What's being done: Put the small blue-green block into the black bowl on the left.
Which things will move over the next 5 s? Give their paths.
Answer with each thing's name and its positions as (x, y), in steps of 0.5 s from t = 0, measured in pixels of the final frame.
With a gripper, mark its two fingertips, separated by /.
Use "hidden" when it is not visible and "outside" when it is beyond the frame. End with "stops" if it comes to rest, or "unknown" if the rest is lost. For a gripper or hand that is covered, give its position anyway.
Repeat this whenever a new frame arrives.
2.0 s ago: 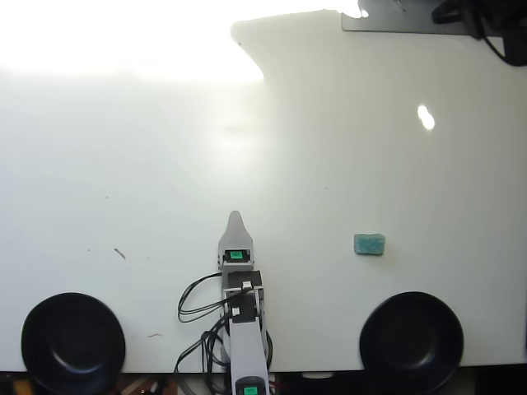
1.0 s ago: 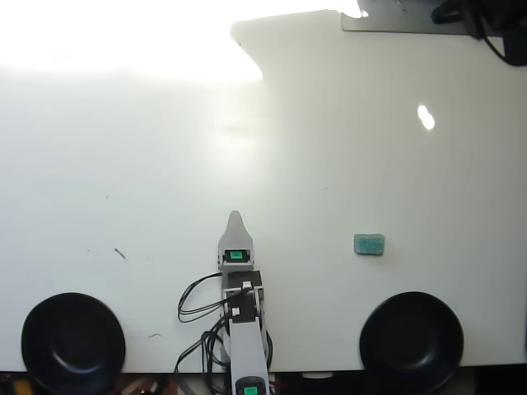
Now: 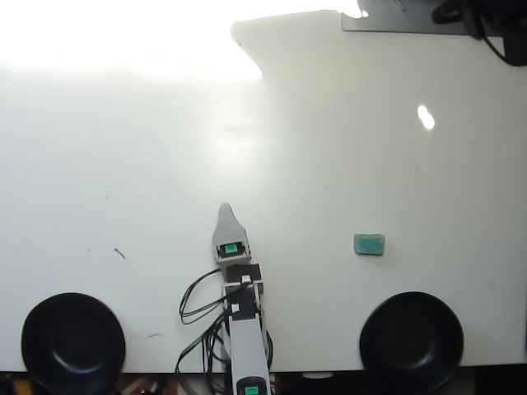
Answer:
small blue-green block: (369, 244) (369, 244) (369, 244) (369, 244) (369, 244) (369, 244) hidden hidden hidden hidden (311, 165)
gripper: (227, 195)/(229, 221) (254, 182)/(253, 211) (326, 189)/(317, 221) (374, 206)/(360, 238) (397, 229)/(378, 260) (404, 227)/(384, 257) (400, 224)/(383, 253) (387, 231)/(373, 254) (378, 233)/(370, 247) (357, 192)/(352, 207) (305, 140)/(307, 154)

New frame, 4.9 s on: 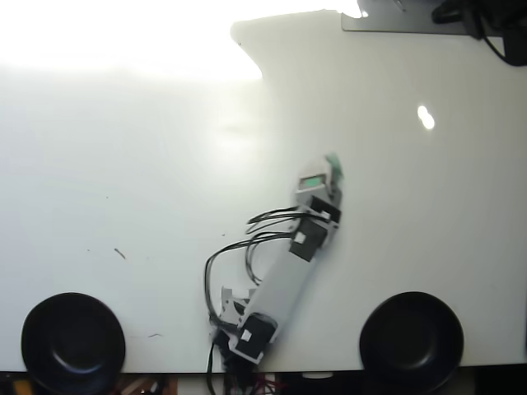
small blue-green block: (331, 169) (231, 152) (139, 189) (90, 266) (55, 328) (60, 343) (69, 343) (65, 341) stops
gripper: (324, 147)/(324, 162) (210, 137)/(220, 147) (111, 182)/(126, 184) (42, 270)/(57, 262) (22, 343)/(31, 327) (43, 360)/(49, 343) (53, 356)/(58, 339) (50, 380)/(61, 343) (39, 348)/(59, 317) (65, 250)/(96, 240) (144, 186)/(168, 199)

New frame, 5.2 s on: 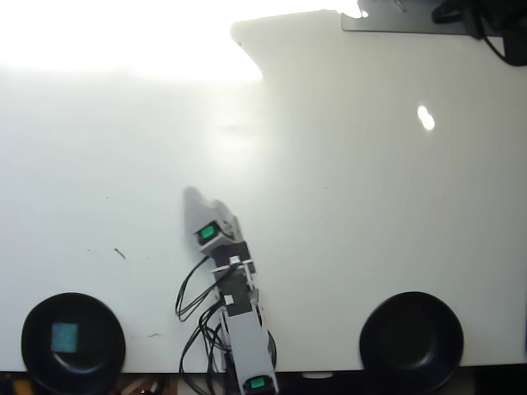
gripper: (189, 174)/(205, 194) (236, 186)/(238, 213) (244, 195)/(244, 223) (243, 205)/(241, 233) stops

